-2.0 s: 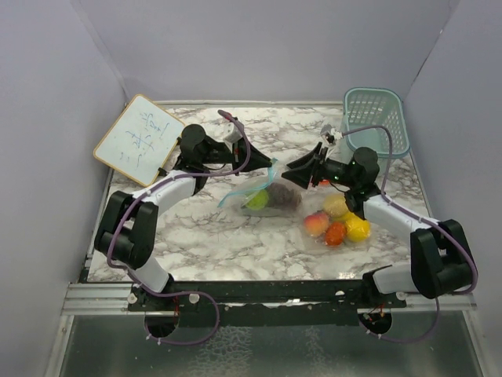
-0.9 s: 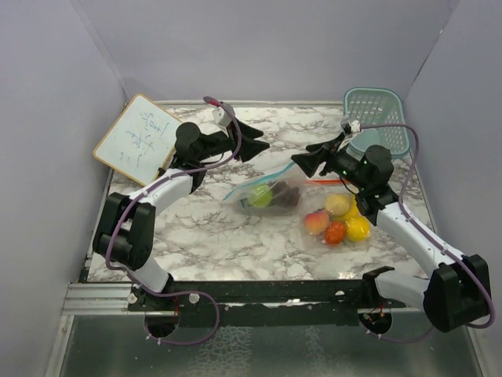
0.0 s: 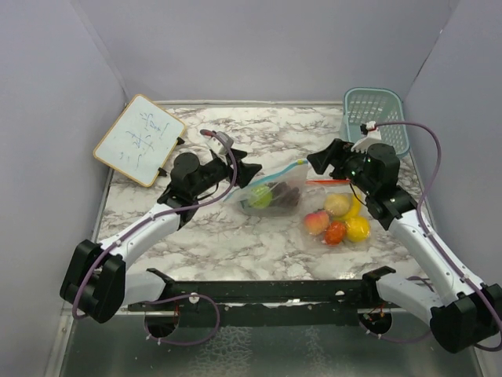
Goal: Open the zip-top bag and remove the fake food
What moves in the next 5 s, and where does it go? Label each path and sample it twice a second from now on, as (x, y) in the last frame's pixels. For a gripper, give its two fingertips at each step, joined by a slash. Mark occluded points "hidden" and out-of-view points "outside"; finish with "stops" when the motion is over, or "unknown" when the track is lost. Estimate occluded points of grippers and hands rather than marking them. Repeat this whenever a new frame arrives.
clear zip-top bag with blue zipper: (271, 189) (273, 188) (274, 178) (266, 162) (270, 188) (265, 187) (261, 187) (266, 187) (276, 170) (281, 175) (281, 182)
round green fake fruit: (260, 196) (262, 196) (262, 190) (265, 180) (271, 200) (267, 199) (264, 198) (270, 198) (278, 184) (284, 190) (286, 197)
dark purple fake grapes: (284, 196) (284, 196) (281, 185) (267, 158) (262, 182) (255, 184) (252, 185) (255, 186) (270, 168) (263, 172) (260, 176)
robot's left gripper: (247, 153)/(261, 165) (269, 171)/(279, 187) (278, 158)/(279, 158) (266, 151)/(266, 151) (260, 146)/(290, 145) (210, 151)/(233, 146) (210, 159)/(236, 156) (227, 154)/(251, 157) (244, 134)/(265, 151) (245, 150)/(260, 171) (248, 149)/(255, 175)
robot's right gripper: (309, 156)/(329, 158) (314, 153)/(336, 156) (314, 154)/(336, 156) (310, 156)/(332, 158) (307, 159)/(328, 159) (287, 162)/(306, 161) (271, 150)/(293, 145) (262, 146)/(273, 143) (278, 130)/(279, 130) (268, 138)/(269, 138) (261, 150)/(262, 149)

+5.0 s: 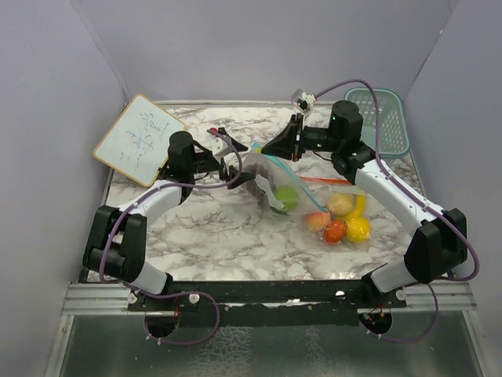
clear zip-top bag with blue zipper: (281, 183) (279, 187) (282, 188) (280, 179) (276, 171) (280, 175) (279, 182) (278, 188) stops
round green fake fruit: (286, 198) (284, 197) (288, 198) (289, 191) (288, 175) (293, 179) (294, 185) (295, 188) (293, 190) (289, 189) (289, 188)
dark purple fake grapes: (260, 176) (258, 179) (258, 183) (258, 183) (254, 174) (258, 190) (262, 193) (262, 195) stops
robot's left gripper: (249, 149)/(255, 175) (261, 152)/(260, 160) (264, 159)/(264, 159) (263, 151)/(263, 151) (263, 149)/(263, 150) (268, 165)/(268, 165) (267, 163)/(272, 173) (270, 161)/(271, 164) (273, 165)/(273, 165) stops
robot's right gripper: (261, 151)/(262, 150) (261, 159)/(261, 158) (262, 162)/(265, 151) (272, 151)/(284, 132) (268, 154)/(280, 135) (274, 141)/(276, 139) (278, 152)/(279, 151) (278, 164)/(278, 163) (275, 171)/(280, 160) (272, 164)/(275, 156) (272, 164)/(275, 157)

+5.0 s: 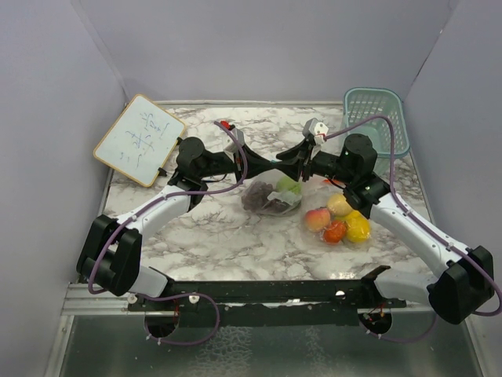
clear zip-top bag with blue zipper: (276, 190) (276, 190) (276, 188) (277, 185) (276, 182) (268, 176) (256, 168) (253, 168) (259, 174) (260, 175) (263, 176)
round green fake fruit: (289, 188) (289, 187) (289, 186) (290, 190) (290, 193) (279, 188) (264, 178) (258, 176) (260, 180) (264, 181) (266, 182)
dark purple fake grapes: (261, 198) (261, 198) (261, 197) (259, 193) (258, 191) (250, 184) (237, 172) (233, 171) (238, 176) (238, 178) (240, 181)
robot's left gripper: (274, 165)/(275, 165) (274, 164)/(274, 165) (273, 162)/(273, 163) (263, 153)/(264, 153) (250, 143)/(250, 144) (227, 123)/(227, 123) (230, 122)/(230, 122) (242, 146)/(242, 146) (250, 151)/(250, 151) (253, 153)/(253, 153) (256, 155)/(256, 155)
robot's right gripper: (272, 164)/(275, 157) (272, 163)/(277, 154) (275, 160)/(275, 158) (275, 159)/(276, 157) (278, 162)/(279, 160) (290, 174)/(291, 172) (293, 182)/(298, 175) (284, 173)/(285, 171) (271, 170)/(272, 169) (278, 174)/(279, 173) (274, 169)/(278, 167)

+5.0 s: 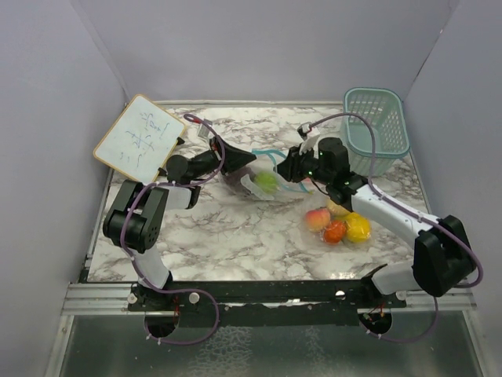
clear zip-top bag with blue zipper: (263, 176) (264, 182) (264, 185) (268, 183) (277, 184) (281, 185) (281, 185) (280, 186) (278, 186) stops
round green fake fruit: (265, 181) (274, 185) (275, 187) (284, 176) (298, 151) hidden hidden hidden hidden hidden hidden
dark purple fake grapes: (239, 180) (245, 192) (246, 193) (253, 193) (261, 196) stops
robot's left gripper: (255, 155)/(255, 155) (263, 157)/(263, 157) (265, 159)/(265, 159) (266, 159)/(266, 159) (268, 161)/(268, 161) (269, 163)/(269, 163) (271, 165)/(271, 165) (271, 166)/(271, 167) (271, 166)/(271, 166) (271, 163)/(271, 164) (275, 164)/(275, 165)
robot's right gripper: (274, 168)/(278, 166) (266, 178)/(283, 173) (267, 187)/(286, 182) (272, 178)/(290, 173) (286, 153)/(307, 148) (340, 123)/(364, 125) (365, 131)/(390, 140) (365, 127)/(378, 131) (314, 153)/(319, 152) (277, 185)/(283, 181) (277, 197)/(287, 194)

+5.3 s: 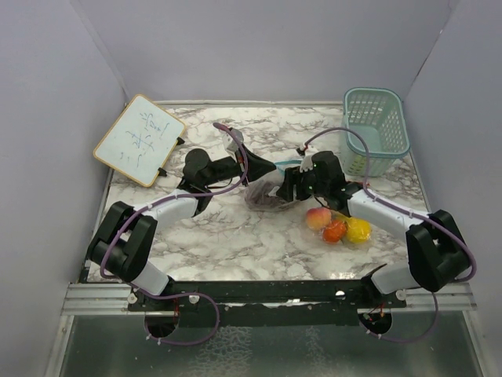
clear zip-top bag with blue zipper: (275, 187) (276, 187) (278, 187) (278, 188) (279, 189) (281, 193) stops
dark purple fake grapes: (264, 196) (265, 196) (266, 196) (267, 196) (268, 197) (272, 204) (270, 204) (268, 205) (267, 206) (269, 206) (271, 206)
robot's left gripper: (276, 165)/(276, 165) (276, 166)/(276, 166) (275, 166)/(275, 166) (275, 165)/(275, 165) (277, 169)/(278, 170) (280, 173)/(280, 173) (280, 174)/(280, 174) (281, 173)/(281, 173) (280, 177)/(281, 178) (281, 178)/(281, 179) (281, 182)/(281, 182)
robot's right gripper: (279, 192)/(293, 188) (289, 180)/(305, 177) (303, 175)/(307, 174) (305, 186)/(306, 186) (300, 172)/(301, 172) (296, 189)/(297, 189) (283, 193)/(285, 192) (281, 194)/(289, 191) (280, 203)/(295, 198) (290, 190)/(308, 186) (282, 190)/(302, 186)

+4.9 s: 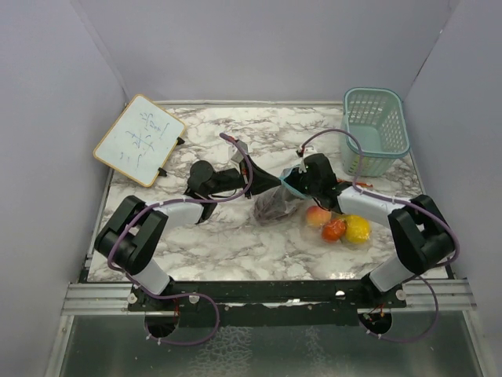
clear zip-top bag with blue zipper: (279, 196) (279, 194) (279, 193) (277, 190) (275, 187) (275, 187) (275, 186) (273, 184) (270, 184) (265, 183) (263, 182)
dark purple fake grapes: (271, 206) (273, 205) (272, 206) (270, 204) (267, 201) (266, 200) (265, 200) (265, 200) (263, 200) (258, 198) (256, 196)
robot's left gripper: (281, 182)/(281, 182) (282, 183)/(282, 183) (282, 185)/(282, 185) (282, 185)/(282, 185) (281, 184)/(281, 184) (281, 183)/(281, 183) (282, 182)/(282, 182) (283, 182)/(283, 182) (284, 182)/(284, 182) (277, 173)/(284, 191) (237, 172)/(254, 183)
robot's right gripper: (283, 191)/(303, 187) (281, 185)/(297, 180) (287, 173)/(300, 170) (281, 182)/(298, 177) (276, 182)/(288, 179) (285, 170)/(293, 168) (276, 181)/(290, 176) (267, 176)/(283, 168) (255, 176)/(267, 169) (264, 166)/(269, 163) (267, 168)/(274, 164)

